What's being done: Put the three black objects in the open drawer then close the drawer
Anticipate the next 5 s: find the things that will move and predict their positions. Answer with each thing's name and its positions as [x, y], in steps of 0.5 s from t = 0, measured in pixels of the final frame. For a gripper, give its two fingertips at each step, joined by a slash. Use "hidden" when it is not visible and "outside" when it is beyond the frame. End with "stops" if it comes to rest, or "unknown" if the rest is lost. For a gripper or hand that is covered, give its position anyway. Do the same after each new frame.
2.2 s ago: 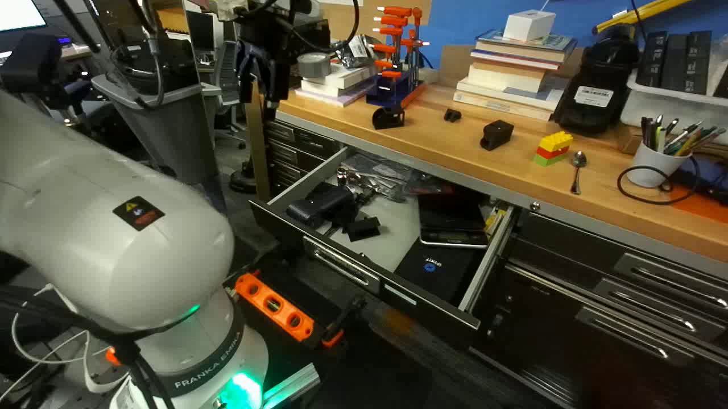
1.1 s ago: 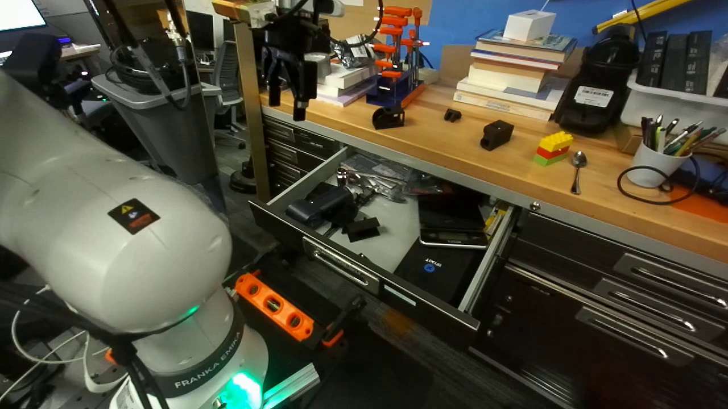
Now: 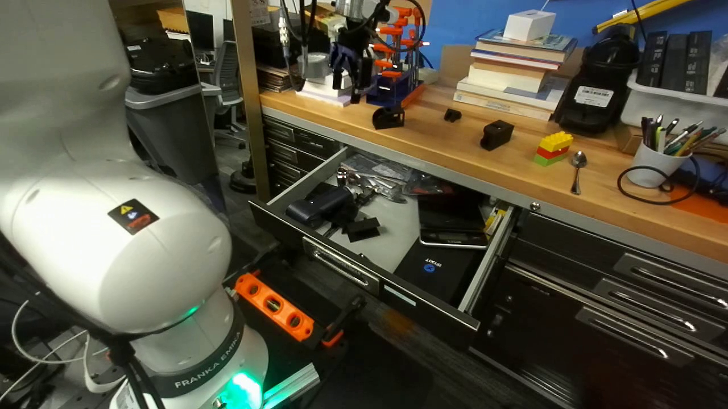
black rounded bracket: [388, 118] [388, 118] [388, 118] [388, 119] [386, 120] [379, 136] [361, 178] [351, 216] [372, 232] [382, 229] [378, 240]
gripper: [355, 103]/[337, 90] [376, 112]/[361, 98] [393, 124]/[379, 109] [397, 123]/[384, 108] [387, 127]/[378, 119] [381, 132]/[372, 125] [360, 152]/[351, 144] [349, 216]/[344, 205] [370, 244]/[366, 231] [380, 236]/[371, 222] [374, 254]/[362, 239]

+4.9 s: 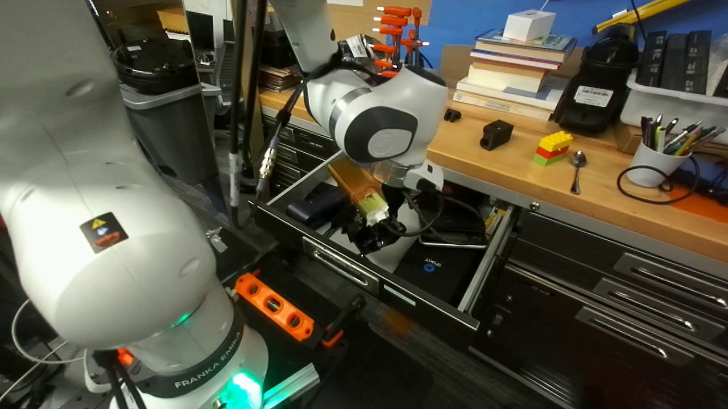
gripper: [375, 249]/[364, 234] [374, 266]/[358, 247] [386, 260]/[360, 234] [401, 197]/[373, 177] [428, 147]/[394, 136] [459, 138]/[420, 132] [500, 137]/[460, 131] [511, 136]/[473, 128] [516, 140]/[480, 130] [516, 150]/[482, 139] [507, 147]/[487, 140]

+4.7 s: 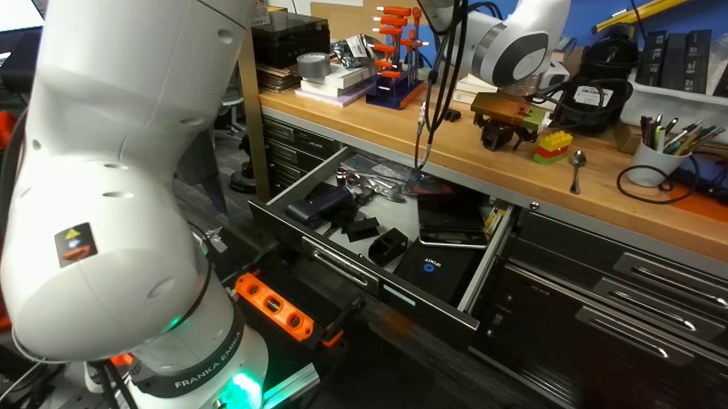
black rectangular block: [497, 135] [491, 136] [450, 141] [419, 164] [405, 190] [398, 201] [394, 205] [389, 209] stops
gripper: [515, 149]/[484, 140] [501, 146]/[483, 140] [463, 151]/[445, 145] [424, 170]/[408, 163] [416, 200]/[401, 191] [397, 214]/[384, 204] [408, 216]/[385, 198] [424, 170]/[395, 152] [430, 129]/[399, 115] [442, 126]/[410, 119] [453, 119]/[422, 113]

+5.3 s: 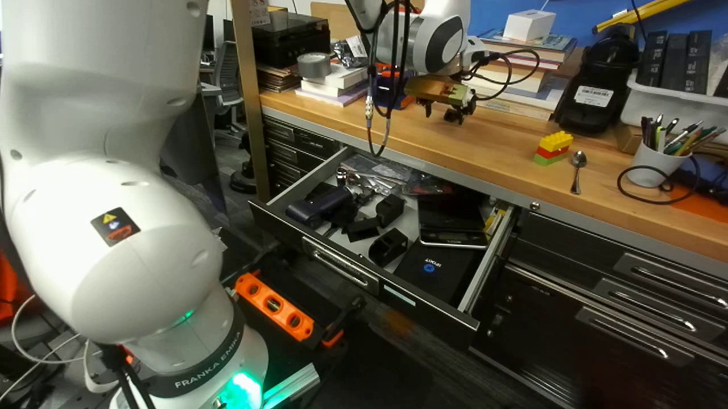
small black clip: [453, 115] [453, 115] [453, 115] [453, 115] [453, 115] [450, 118] [438, 124] [423, 140] [396, 197] [366, 229] [351, 235]
gripper: [460, 122]/[429, 116] [471, 124]/[442, 117] [473, 121]/[445, 115] [470, 123]/[441, 116] [466, 121]/[450, 117] [459, 120]/[445, 117] [451, 124]/[436, 122] [432, 139]/[418, 136] [404, 199]/[391, 191] [371, 236]/[360, 223] [349, 233]/[338, 220]

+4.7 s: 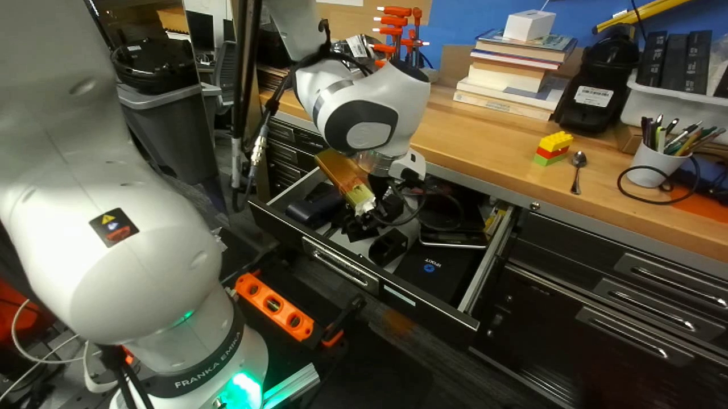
small black clip: [357, 232] [349, 236] [345, 241] [342, 246] stops
gripper: [361, 232]/[350, 220] [344, 237]/[333, 224] [342, 256]/[329, 239] [362, 259]/[343, 235] [365, 238]/[350, 218] [345, 242]/[346, 221] [338, 239]/[350, 218] [329, 236]/[350, 219] [312, 235]/[337, 222] stops

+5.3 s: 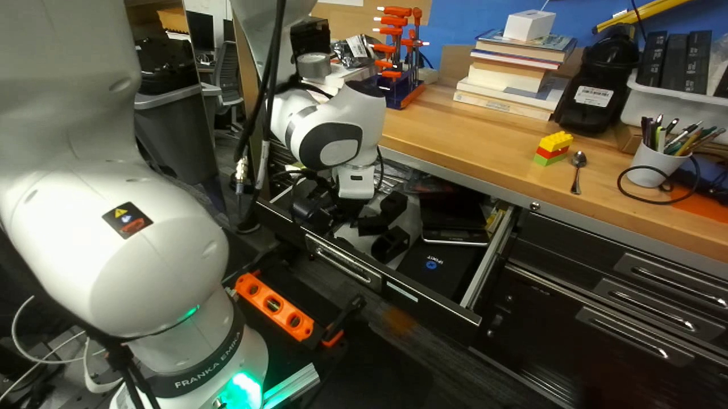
black rounded bracket: [390, 244] [390, 244] [390, 245] [390, 247] [391, 249] [391, 250] [391, 250] [392, 248] [394, 246] [396, 244] [415, 218]
black rectangular block: [394, 206] [400, 207] [400, 207] [399, 209] [398, 210] [398, 210] [398, 210] [399, 209] [400, 207] [401, 206] [419, 188]
small black clip: [344, 244] [351, 239] [359, 240] [371, 243] [372, 245] [372, 245] [372, 245] [373, 244] [375, 243] [376, 241] [396, 216]
black metal drawer: [386, 233] [386, 233] [385, 233] [385, 235] [384, 236] [383, 236] [383, 236] [385, 235] [386, 233] [388, 231] [408, 210]
flat black plastic holder: [372, 226] [382, 224] [382, 224] [381, 226] [381, 227] [381, 227] [381, 227] [382, 226] [384, 225] [386, 224] [404, 202]
gripper: [328, 240]/[351, 221] [341, 237]/[358, 212] [353, 240]/[357, 212] [371, 240]/[361, 215] [381, 240]/[364, 222] [367, 233]/[358, 220] [295, 232]/[305, 223] [265, 233]/[283, 221] [267, 244]/[286, 231] [281, 257]/[300, 241] [315, 239]/[333, 219]

